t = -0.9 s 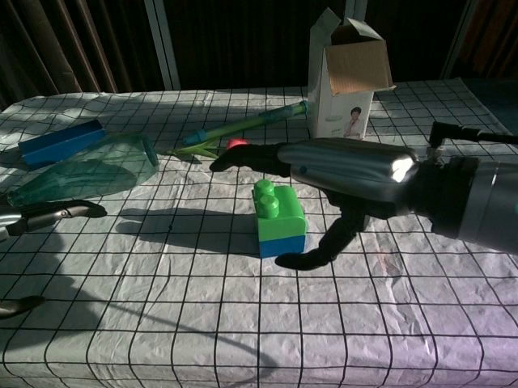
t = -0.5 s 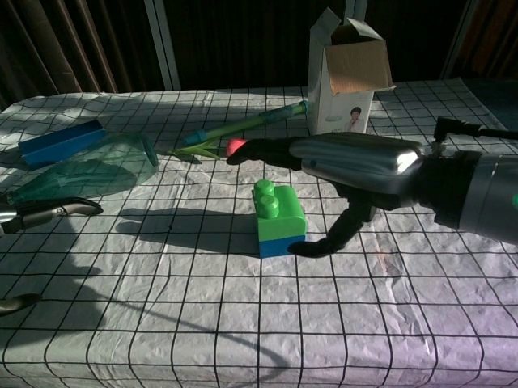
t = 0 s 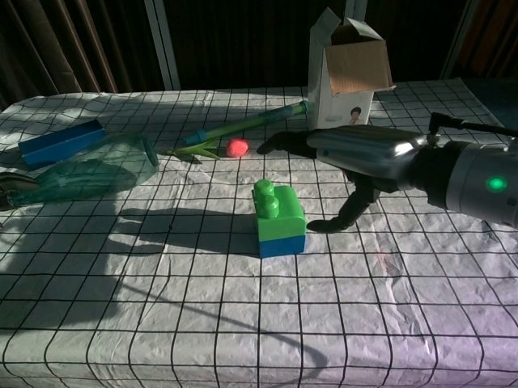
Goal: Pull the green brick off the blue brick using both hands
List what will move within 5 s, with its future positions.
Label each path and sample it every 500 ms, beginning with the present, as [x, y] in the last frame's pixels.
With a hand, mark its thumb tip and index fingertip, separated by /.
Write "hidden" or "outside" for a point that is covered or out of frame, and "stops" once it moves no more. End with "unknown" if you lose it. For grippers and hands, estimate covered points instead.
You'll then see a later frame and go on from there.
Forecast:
green toy brick: [279, 212] [278, 212] [274, 214] [270, 209] [253, 176] [187, 78] [109, 64] [104, 73] [102, 83] [107, 85] [119, 66]
blue toy brick: [280, 231] [279, 232] [277, 234] [273, 230] [253, 201] [179, 120] [101, 110] [96, 119] [100, 132] [104, 134] [96, 123]
left robot hand: [2, 226]/[38, 186] [2, 226]/[17, 191] [1, 226]/[11, 192] [1, 226]/[9, 192] [15, 203]/[7, 172] [36, 185]/[40, 134] [72, 160]/[84, 122] [78, 158]/[98, 126] [94, 154]/[103, 132] [98, 151]/[103, 131] [88, 143]/[92, 124]
right robot hand: [308, 226]/[258, 152] [301, 229]/[266, 178] [292, 230]/[263, 186] [284, 226]/[258, 181] [267, 198]/[243, 145] [206, 101]/[201, 59] [126, 89]/[128, 47] [116, 98]/[120, 53] [114, 107]/[118, 62] [121, 109]/[124, 64] [133, 89]/[138, 46]

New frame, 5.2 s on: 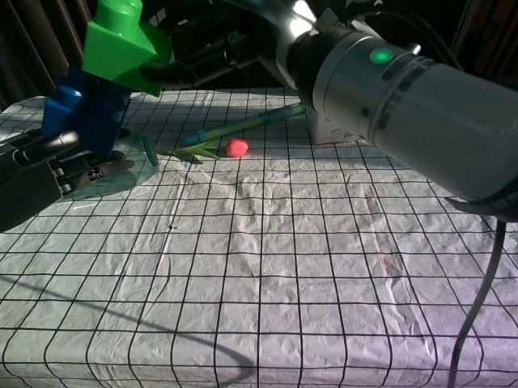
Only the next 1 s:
green toy brick: [126, 49] [240, 59] [321, 178]
blue toy brick: [87, 112] [53, 135] [61, 200]
left robot hand: [78, 137]/[84, 118] [45, 162]/[45, 129] [50, 226]/[55, 177]
right robot hand: [140, 70]/[147, 29] [255, 78]/[256, 38] [335, 194]/[315, 151]

